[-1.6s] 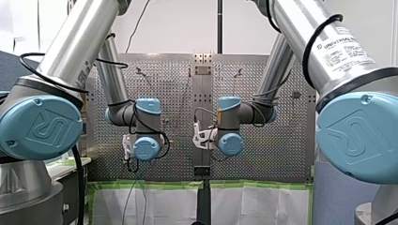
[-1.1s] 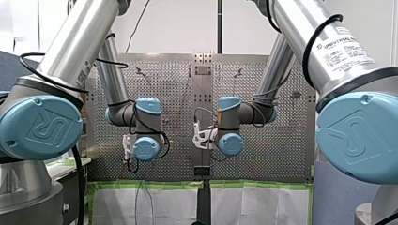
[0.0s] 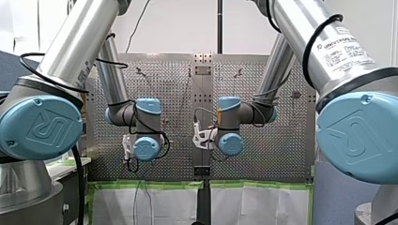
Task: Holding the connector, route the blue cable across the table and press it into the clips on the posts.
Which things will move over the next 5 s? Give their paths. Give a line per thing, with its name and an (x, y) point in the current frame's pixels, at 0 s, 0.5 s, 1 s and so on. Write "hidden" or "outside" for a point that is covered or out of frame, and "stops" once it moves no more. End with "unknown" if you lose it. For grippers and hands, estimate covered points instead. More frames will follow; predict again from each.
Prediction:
robot's right gripper: (213, 134) (213, 134) (213, 134) (213, 134) (213, 134) (213, 134) (213, 134) (212, 147) (212, 149) (212, 149) (211, 145)

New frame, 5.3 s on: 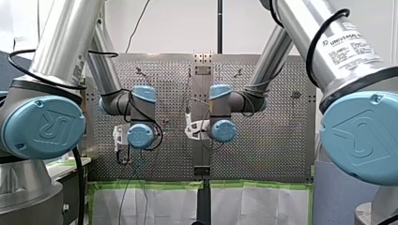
blue cable with connector: (142, 167) (139, 158) (135, 149) (129, 142) (129, 140) (130, 138) (128, 136) (127, 137) stops
robot's left gripper: (153, 131) (148, 112) (141, 92) (132, 80) (133, 79) (131, 71) (130, 69) (129, 71) (128, 71) (128, 73) (125, 78)
robot's right gripper: (204, 129) (195, 106) (190, 88) (184, 88) (177, 78) (176, 75) (172, 69) (170, 72) (169, 76) stops

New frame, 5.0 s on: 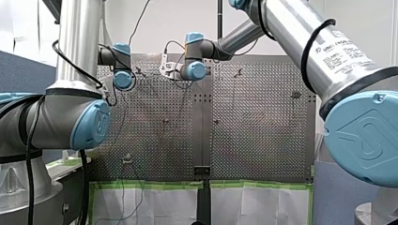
blue cable with connector: (125, 139) (131, 139) (132, 138) (132, 137) (134, 136) (132, 135) (132, 135) (132, 136) (131, 137) (129, 138) (128, 140)
robot's left gripper: (125, 78) (129, 83) (128, 82) (134, 70) (141, 69) (146, 66) (149, 69) (149, 73) (148, 74) (147, 83) (147, 102)
robot's right gripper: (171, 75) (172, 76) (176, 77) (176, 78) (176, 77) (177, 77) (178, 78) (178, 78) (178, 78) (179, 83) (183, 100)

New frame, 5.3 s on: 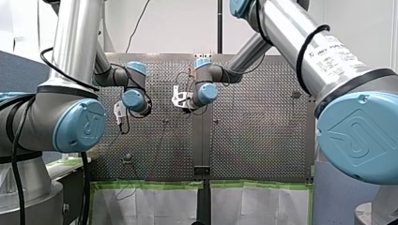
blue cable with connector: (127, 140) (129, 140) (129, 137) (130, 133) (131, 130) (131, 129) (132, 128) (133, 127) stops
robot's left gripper: (148, 108) (150, 121) (151, 120) (153, 123) (152, 119) (152, 123) (153, 125) (153, 123) (154, 120) (164, 118) (175, 117)
robot's right gripper: (184, 110) (186, 119) (188, 122) (190, 122) (194, 122) (198, 121) (199, 121) (199, 121) (199, 121) (202, 121) (205, 121)

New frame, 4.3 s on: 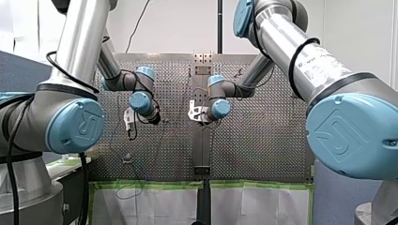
blue cable with connector: (136, 128) (136, 128) (137, 127) (137, 127) (137, 127) (138, 126) (138, 123) (140, 119) (145, 112) (149, 111) (149, 111)
robot's left gripper: (158, 118) (173, 116) (176, 121) (178, 125) (176, 128) (177, 124) (178, 107) (178, 90) (180, 68) (181, 73) (178, 72)
robot's right gripper: (201, 121) (204, 121) (205, 121) (205, 121) (205, 121) (205, 116) (208, 96) (213, 84) (212, 62) (213, 67) (213, 68)

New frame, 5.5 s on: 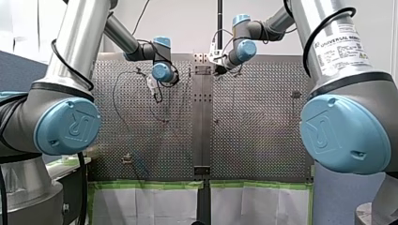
robot's left gripper: (176, 77) (176, 78) (175, 78) (177, 75) (186, 64) (200, 63) (203, 64) (203, 64) (203, 73) (204, 72) (201, 75)
robot's right gripper: (216, 71) (221, 72) (221, 72) (221, 73) (221, 72) (224, 70) stops

